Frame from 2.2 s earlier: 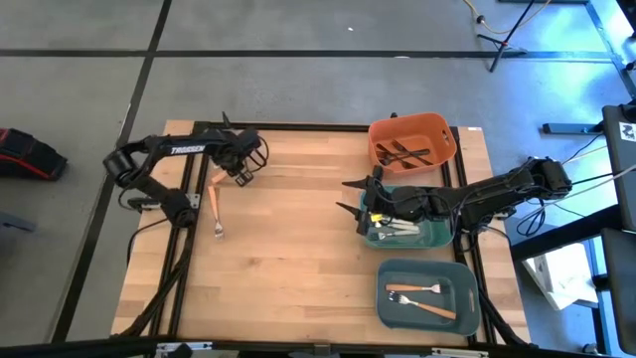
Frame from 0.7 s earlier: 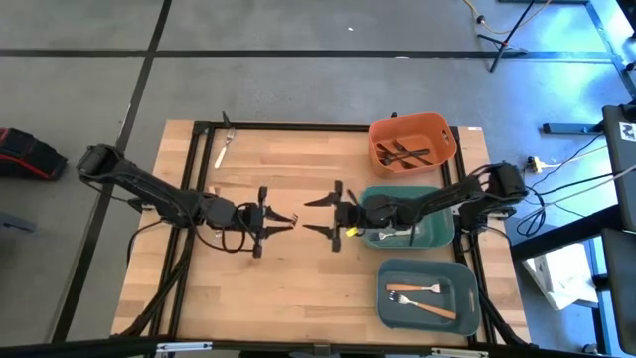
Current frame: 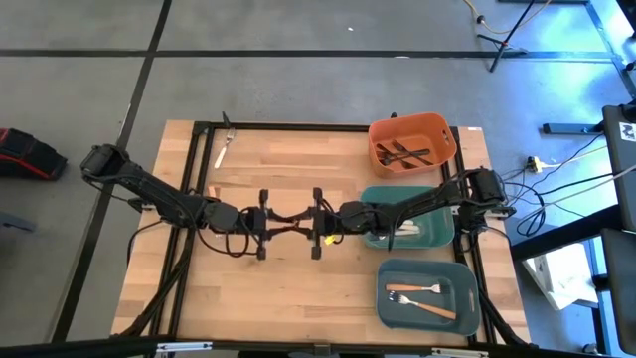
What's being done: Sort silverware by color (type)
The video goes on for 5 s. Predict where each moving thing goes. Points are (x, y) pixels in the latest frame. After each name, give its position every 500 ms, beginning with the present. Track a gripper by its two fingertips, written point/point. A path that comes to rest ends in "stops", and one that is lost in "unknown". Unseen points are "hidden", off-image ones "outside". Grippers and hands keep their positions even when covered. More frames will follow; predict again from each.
wooden-handled fork: (296, 223) (297, 223) (332, 239) (379, 233) (407, 232) (407, 234) hidden hidden hidden hidden hidden
robot's left gripper: (295, 224)/(295, 228) (295, 219)/(295, 228) (292, 229)/(292, 239) (292, 238)/(291, 248) stops
robot's right gripper: (284, 225)/(284, 218) (285, 223)/(285, 221) (316, 239)/(316, 239) (371, 225)/(372, 224) (394, 220)/(394, 218) (393, 221)/(394, 220) (396, 218)/(396, 217) (400, 219)/(400, 218) (403, 219)/(403, 218) (411, 221)/(412, 220) (411, 239)/(412, 238)

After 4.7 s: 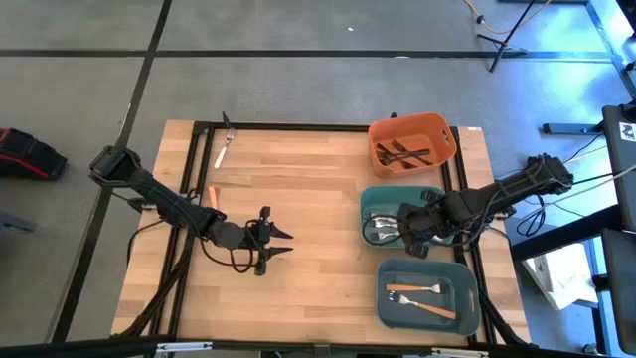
robot's left gripper: (294, 238)/(294, 248) (294, 238)/(294, 248) (294, 239)/(294, 248) (294, 239)/(294, 248) (294, 239)/(294, 249) (294, 239)/(294, 249) (294, 239)/(294, 248) (292, 237)/(292, 247) (249, 200)/(254, 207) (219, 201)/(227, 206) (213, 198)/(220, 203)
robot's right gripper: (411, 226)/(412, 225) (412, 248)/(412, 247) (414, 285)/(414, 283) (403, 286)/(403, 284) (403, 282)/(404, 280) (402, 282)/(404, 277) (398, 291)/(400, 280) (363, 276)/(364, 264) (325, 256)/(326, 244) (314, 237)/(315, 225) (314, 236)/(315, 224)

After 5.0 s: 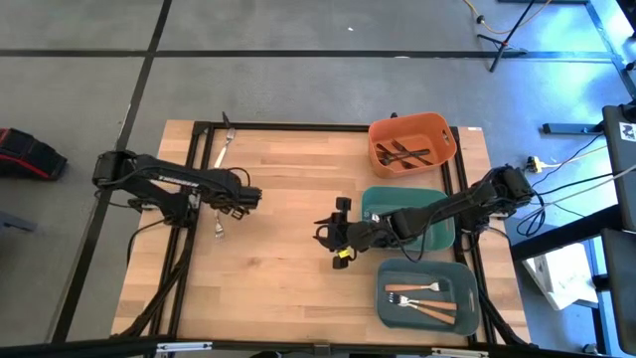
wooden-handled fork: (216, 212) (216, 212) (216, 212) (216, 212) (216, 209) (224, 213) hidden hidden hidden hidden (261, 229)
robot's left gripper: (213, 198)/(220, 203) (213, 202)/(220, 207) (218, 205)/(224, 210) (205, 202)/(211, 207) (208, 198)/(213, 204) (216, 199)/(220, 206) (231, 206)/(236, 212) (234, 209)/(241, 214) (237, 212)/(244, 216) (243, 215)/(245, 217) (262, 223)/(264, 226)
robot's right gripper: (314, 236)/(315, 224) (314, 236)/(315, 224) (314, 236)/(315, 224) (314, 236)/(315, 224) (314, 236)/(315, 224) (314, 236)/(315, 224) (316, 236)/(317, 224) (318, 236)/(318, 224) (317, 236)/(318, 224) (316, 239)/(317, 228) (310, 251)/(310, 231)

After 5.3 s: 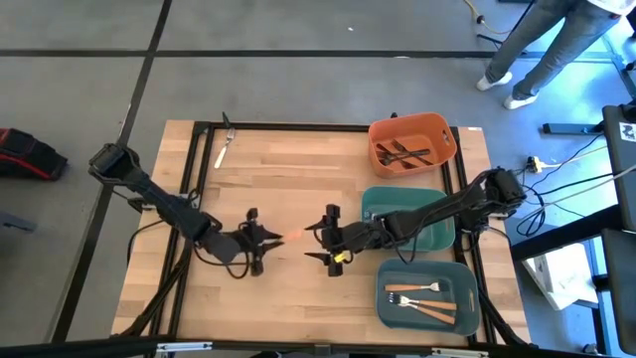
wooden-handled fork: (277, 240) (281, 245) (285, 247) (302, 251) (338, 262) (375, 272) (399, 276) (416, 280) (425, 287) (431, 293) (435, 297)
robot's left gripper: (283, 238)/(284, 242) (291, 243)/(291, 247) (291, 245)/(291, 249) (291, 241)/(291, 251) (290, 243)/(290, 253) (290, 243)/(289, 254) (290, 243)/(290, 253) (289, 241)/(290, 251) (288, 245)/(288, 255) (288, 244)/(288, 254) (290, 240)/(290, 250)
robot's right gripper: (306, 253)/(306, 231) (294, 256)/(294, 237) (294, 250)/(293, 244) (298, 251)/(297, 246) (326, 256)/(325, 252) (367, 272)/(366, 267) (400, 277)/(400, 272) (418, 275)/(419, 270) (431, 285)/(432, 280) (429, 291)/(431, 286) (429, 292)/(431, 287)

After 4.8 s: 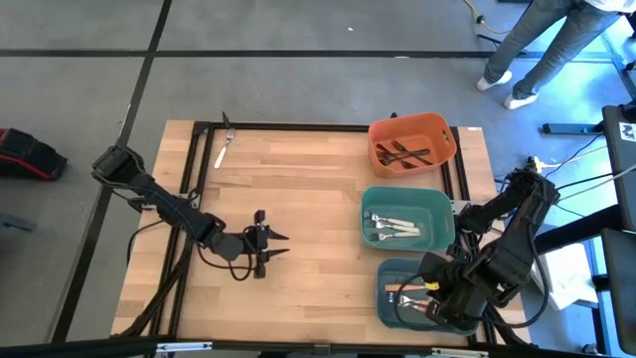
wooden-handled fork: (435, 297) (435, 297) (428, 295) (417, 294) (412, 292) stops
robot's left gripper: (290, 239)/(290, 249) (290, 241)/(290, 250) (290, 241)/(290, 251) (290, 241)/(290, 251) (290, 241)/(290, 251) (292, 240)/(292, 250) (282, 198)/(287, 206) (232, 161)/(239, 166) (225, 151)/(233, 155) (218, 149)/(225, 152) (219, 152)/(226, 156)
robot's right gripper: (430, 292)/(431, 287) (429, 291)/(431, 287) (432, 289)/(434, 285) (419, 286)/(421, 282) (412, 286)/(417, 275) (395, 298)/(395, 283) (357, 270)/(359, 256) (328, 259)/(328, 246) (325, 255)/(325, 242) stops

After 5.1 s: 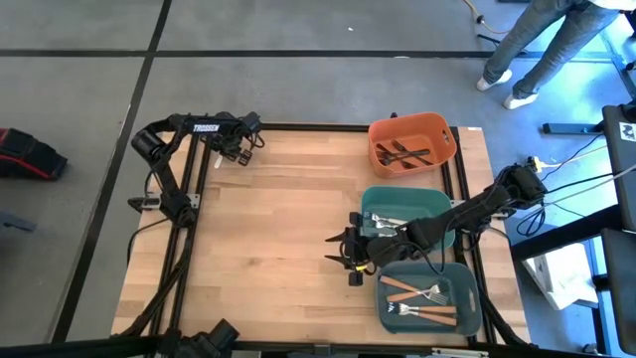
white-handled fork: (225, 148) (225, 148) (225, 149) (226, 149) (228, 149) (233, 148) (238, 147) (240, 148) (240, 150) (245, 161) (253, 180)
robot's left gripper: (220, 153)/(226, 157) (224, 158)/(229, 161) (217, 147)/(217, 147) (217, 148)/(217, 148) (223, 154)/(223, 154) (236, 158)/(236, 158) (240, 149)/(245, 152) (233, 152)/(240, 155) (236, 154)/(242, 157) (237, 159)/(239, 161) (257, 169)/(258, 171)

